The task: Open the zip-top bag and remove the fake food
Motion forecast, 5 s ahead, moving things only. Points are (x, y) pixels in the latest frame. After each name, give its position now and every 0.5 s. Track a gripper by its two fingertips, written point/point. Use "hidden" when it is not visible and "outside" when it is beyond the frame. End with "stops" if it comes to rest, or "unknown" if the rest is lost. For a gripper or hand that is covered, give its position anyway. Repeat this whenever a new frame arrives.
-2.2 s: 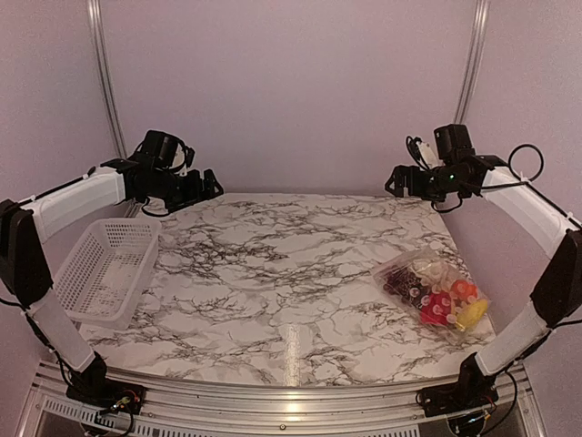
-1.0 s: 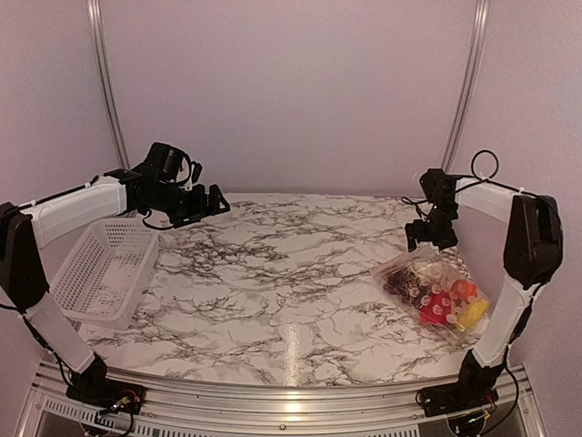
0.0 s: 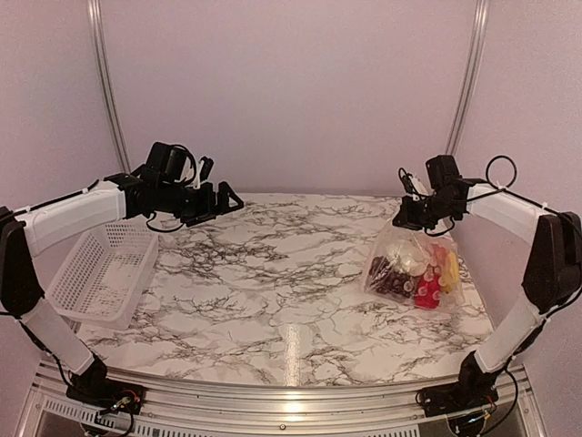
clear zip-top bag: (412, 268) (373, 248) (346, 249) (335, 249) (329, 248) (278, 236) (268, 248) (268, 261) (272, 267) stops
purple grape bunch: (389, 279) (349, 262) (323, 264) (313, 260) (309, 260) (258, 243) (244, 252) (243, 262) (250, 264) (248, 266) (245, 267)
white cauliflower: (407, 256) (370, 242) (346, 245) (338, 246) (340, 250) (292, 249) (277, 266) (273, 283) (275, 287) (274, 290) (273, 292)
red toy pepper: (427, 289) (386, 273) (361, 275) (349, 277) (343, 283) (271, 280) (252, 289) (247, 297) (249, 296) (249, 298) (249, 300)
orange toy pumpkin: (439, 256) (397, 236) (370, 237) (362, 238) (363, 243) (313, 246) (306, 267) (307, 287) (309, 293) stops
yellow toy corn: (450, 270) (409, 253) (382, 255) (371, 258) (367, 263) hidden hidden hidden hidden hidden hidden
yellow toy corn: hidden hidden hidden hidden hidden (294, 229) (285, 248) (285, 264) stops
robot's left gripper: (216, 215)/(243, 206) (274, 225)/(295, 215) (303, 234)/(314, 226) (314, 222)/(314, 222) (305, 213)/(305, 213) (275, 197)/(275, 197) (269, 222)/(269, 222) (265, 222)/(265, 222) (274, 231)/(274, 231) (272, 228)/(272, 234) (305, 202)/(308, 220)
robot's right gripper: (393, 223)/(393, 223) (358, 206)/(358, 206) (331, 207)/(331, 207) (327, 202)/(327, 202) (332, 207)/(334, 207) (339, 193)/(352, 191) (332, 202)/(344, 185) (316, 235)/(323, 211) (315, 231)/(317, 221) (314, 231)/(314, 231) (312, 235)/(312, 235)

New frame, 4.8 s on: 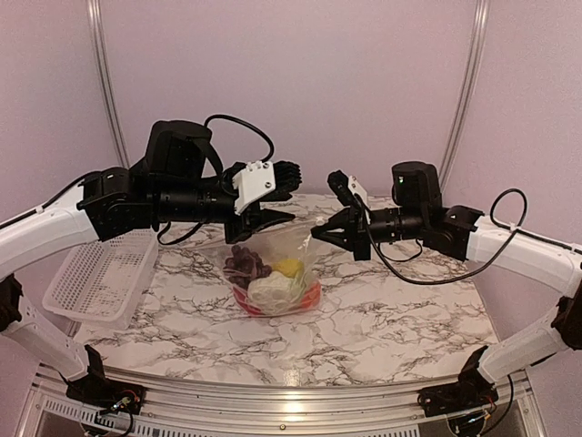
clear zip-top bag: (268, 268) (268, 268) (268, 268) (268, 268) (268, 268) (272, 267) (284, 264) (297, 261) (300, 260) (306, 264) (310, 266)
purple grape bunch: (246, 267) (245, 267) (246, 268) (246, 268) (245, 269) (248, 269) (261, 266) (276, 260) (277, 259) (280, 264) (283, 267)
white cauliflower: (273, 292) (273, 292) (274, 293) (274, 293) (273, 293) (276, 293) (288, 291) (300, 289) (299, 288) (300, 295) (300, 298)
red toy pepper: (249, 300) (249, 301) (249, 301) (249, 302) (249, 302) (252, 302) (263, 302) (275, 298) stops
orange toy pumpkin: (308, 296) (308, 296) (309, 295) (309, 295) (309, 295) (312, 295) (322, 296) (334, 297) (335, 297) (335, 302) (335, 304)
yellow toy corn: (286, 269) (287, 267) (288, 269) (288, 269) (288, 269) (291, 268) (302, 268) (317, 268) (319, 269) (319, 273) (317, 275)
robot's left gripper: (291, 200)/(293, 217) (320, 218)/(324, 237) (317, 207)/(323, 225) (323, 220)/(325, 230) (322, 222)/(323, 225) (312, 223)/(313, 226) (283, 223)/(283, 226) (240, 217)/(241, 220) (234, 216)/(235, 219) (246, 219)/(246, 223) (253, 222)/(254, 226)
robot's right gripper: (312, 235)/(312, 235) (312, 234)/(312, 234) (314, 233)/(314, 233) (314, 233)/(314, 233) (314, 233)/(314, 233) (314, 233)/(314, 233) (331, 229)/(331, 229) (352, 227)/(352, 227) (354, 237)/(358, 231) (340, 206)/(350, 188) (317, 230)/(323, 220)

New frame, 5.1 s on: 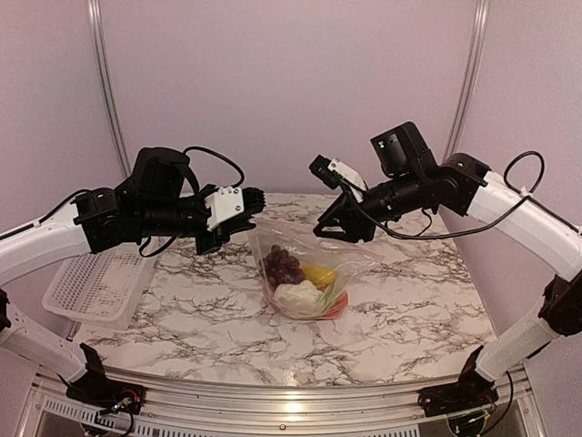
clear zip-top bag: (310, 267) (309, 268) (314, 257) (334, 234) (331, 245) (312, 254) (309, 256) (310, 258) (313, 260) (315, 262) (316, 264)
purple grape bunch: (283, 268) (280, 269) (285, 263) (326, 230) (323, 240) (307, 246) stops
white cauliflower: (300, 299) (298, 300) (301, 296) (329, 265) (329, 272) (307, 278) stops
red toy pepper: (278, 300) (278, 300) (280, 294) hidden hidden (335, 248) (336, 249) (334, 249) (336, 248) (341, 249) (343, 250)
orange toy pumpkin: (335, 304) (335, 305) (336, 303) (361, 276) (363, 277) (341, 288) (336, 289) stops
yellow toy corn: (316, 276) (316, 278) (323, 275) (360, 252) (356, 256) (335, 264) stops
robot's left gripper: (253, 222)/(254, 226) (255, 224)/(256, 227) (249, 197)/(260, 220) (210, 169)/(245, 182) (223, 208)/(253, 202) (244, 249)/(267, 239) (240, 262)/(254, 256) (246, 217)/(258, 210) (272, 253)/(283, 246) (278, 255)/(294, 244) (284, 261)/(293, 257)
robot's right gripper: (315, 233)/(320, 224) (312, 233)/(314, 229) (322, 203)/(322, 203) (344, 173)/(344, 173) (306, 191)/(306, 191) (277, 196)/(277, 196) (292, 205)/(292, 205) (286, 211)/(286, 211) (286, 213)/(286, 213) (288, 214)/(288, 214) (292, 220)/(292, 220)

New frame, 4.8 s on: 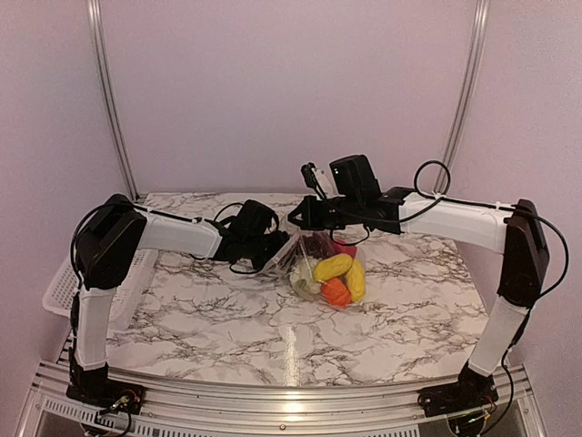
purple grape bunch: (305, 248) (302, 246) (287, 232) (256, 202) (147, 194) (124, 236) (121, 259) (110, 258) (115, 256) stops
white cauliflower: (306, 278) (306, 278) (306, 279) (296, 282) stops
red toy pepper: (343, 249) (344, 250) (341, 251) (331, 252) stops
robot's left gripper: (280, 261)/(296, 252) (288, 247)/(289, 246) (282, 214)/(283, 213) (259, 171)/(260, 170) (144, 153)/(145, 153) (116, 217)/(116, 217) (122, 245)/(122, 244) (106, 239)/(114, 230) (147, 214)/(160, 202) (255, 238)/(264, 235) (287, 258)/(292, 256)
robot's right gripper: (290, 218)/(290, 218) (294, 220)/(294, 220) (309, 216)/(309, 216) (312, 225)/(312, 225) (313, 224)/(313, 224) (311, 225)/(311, 225) (311, 226)/(311, 226) (311, 224)/(311, 224) (304, 227)/(304, 227) (298, 231)/(298, 231) (295, 229)/(295, 229)

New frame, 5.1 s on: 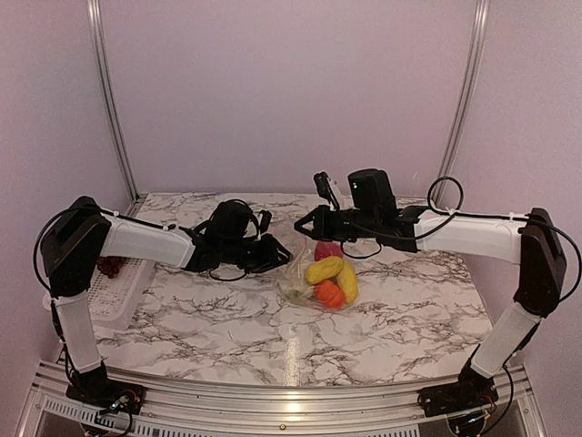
clear zip-top bag: (307, 264) (309, 268) (310, 269) (313, 270) (316, 271) (318, 271) (312, 271) (314, 271) (319, 274) (323, 276) (325, 277)
white cauliflower: (295, 283) (295, 283) (296, 283) (298, 283) (300, 283) (301, 281) (297, 281) (297, 280) (301, 286) (304, 289) (305, 290)
orange toy pumpkin: (330, 294) (328, 294) (328, 294) (330, 295) (331, 296) (331, 295) (331, 297) (331, 297) (336, 299) stops
yellow toy corn: (347, 282) (346, 282) (346, 282) (349, 284) (350, 287) (351, 288) (351, 288) (352, 289) (356, 290) stops
robot's left gripper: (287, 261)/(292, 258) (277, 272)/(292, 266) (277, 274)/(295, 268) (281, 275)/(299, 268) (286, 274)/(307, 265) (293, 270)/(299, 269) (287, 250)/(288, 250) (278, 252)/(285, 250) (286, 272)/(306, 271) (290, 275)/(311, 278) (300, 278)/(300, 278)
robot's right gripper: (295, 227)/(295, 227) (294, 222)/(300, 223) (347, 232)/(359, 237) (348, 255)/(358, 261) (346, 263)/(346, 263) (345, 263)/(345, 263) (349, 266)/(349, 266) (351, 268)/(351, 268) stops

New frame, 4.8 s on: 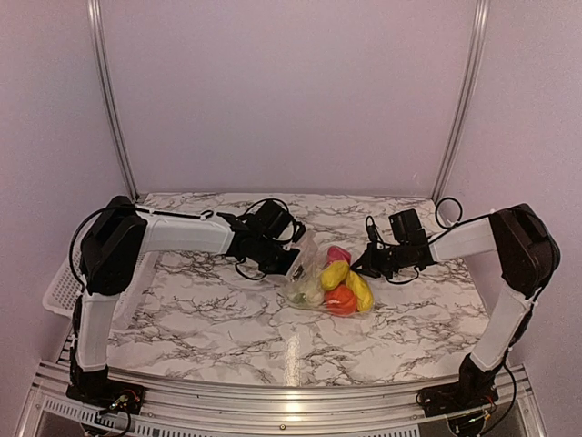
clear zip-top bag: (325, 277) (325, 279) (319, 276) (312, 272) (310, 271) (309, 271) (309, 271) (309, 272) (307, 273) (309, 276) (314, 281)
white cauliflower: (306, 289) (303, 292) (294, 275) (267, 249) (204, 227) (134, 232) (116, 258) (115, 273) stops
yellow toy corn: (334, 275) (331, 278) (325, 281) (321, 283) (321, 284) (321, 284) (320, 285) (320, 286) (319, 286) (318, 287) (310, 293)
robot's left gripper: (299, 278)/(301, 278) (296, 279)/(296, 279) (286, 257)/(286, 257) (258, 233)/(258, 233) (200, 216)/(200, 216) (112, 220)/(112, 220) (106, 251)/(114, 245) (124, 237)/(136, 226) (210, 238)/(218, 234) (267, 267)/(272, 265) (294, 283)/(302, 282)

